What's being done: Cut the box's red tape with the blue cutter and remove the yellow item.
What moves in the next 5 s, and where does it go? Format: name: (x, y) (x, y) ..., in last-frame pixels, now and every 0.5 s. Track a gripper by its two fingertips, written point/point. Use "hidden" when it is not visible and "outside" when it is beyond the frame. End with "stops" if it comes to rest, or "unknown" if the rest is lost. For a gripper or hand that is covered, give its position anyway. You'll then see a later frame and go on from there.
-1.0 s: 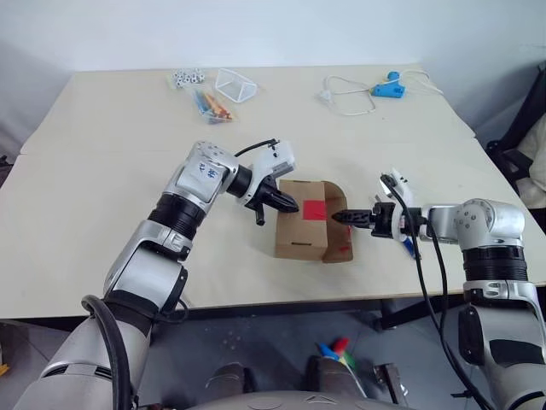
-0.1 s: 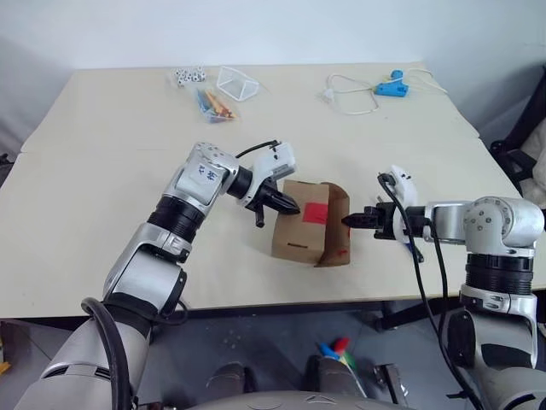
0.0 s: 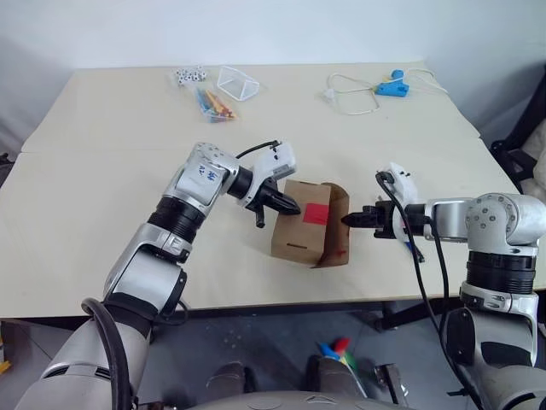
brown cardboard box: (311, 223) (316, 214) (321, 205) (324, 202) (322, 205) (323, 207) (325, 208) (326, 206) (326, 208) (321, 220) (316, 233)
left gripper: (301, 213)/(298, 210) (297, 208)/(294, 206) (289, 206)/(287, 203) (286, 222)/(282, 220) (257, 210)/(253, 208) (289, 201)/(285, 197) (322, 192)/(317, 187) (299, 206)/(295, 202) (286, 210)/(282, 207) (274, 218)/(271, 215) (263, 226)/(259, 224)
right gripper: (340, 220)/(343, 219) (346, 202)/(349, 201) (350, 183)/(352, 181) (340, 173)/(343, 171) (346, 179)/(348, 177) (343, 177)/(346, 175) (340, 175)/(343, 173) (347, 173)/(350, 171) (354, 176)/(357, 175) (354, 200)/(356, 198) (353, 223)/(356, 221)

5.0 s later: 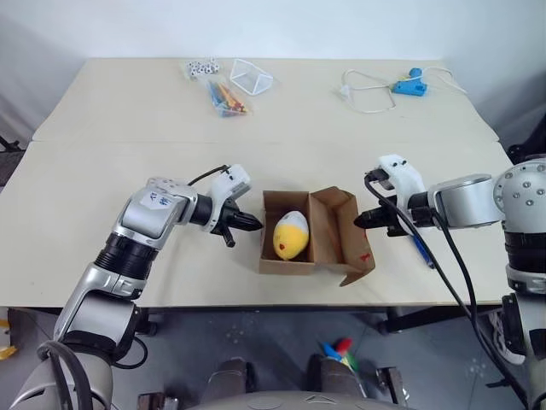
brown cardboard box: (316, 233) (322, 225) (325, 220) stops
yellow and white plush egg: (291, 235) (291, 233) (292, 232) (292, 232) (296, 232) (299, 232) (299, 213) (294, 168) (257, 134) (195, 174) (168, 189)
left gripper: (263, 226)/(259, 224) (259, 229)/(255, 226) (254, 224)/(250, 221) (241, 209)/(237, 205) (267, 224)/(265, 213) (293, 238)/(293, 221) (302, 221)/(302, 206) (299, 168)/(296, 158) (262, 129)/(257, 124) (200, 171)/(196, 165) (176, 195)/(162, 190)
right gripper: (353, 223)/(356, 221) (347, 212)/(350, 211) (367, 218)/(373, 210) (421, 233)/(436, 198) (433, 252)/(452, 211) (446, 272)/(467, 225) (456, 268)/(475, 220) (467, 246)/(477, 198) (460, 215)/(462, 171) (419, 186)/(419, 149) (416, 175)/(415, 141)

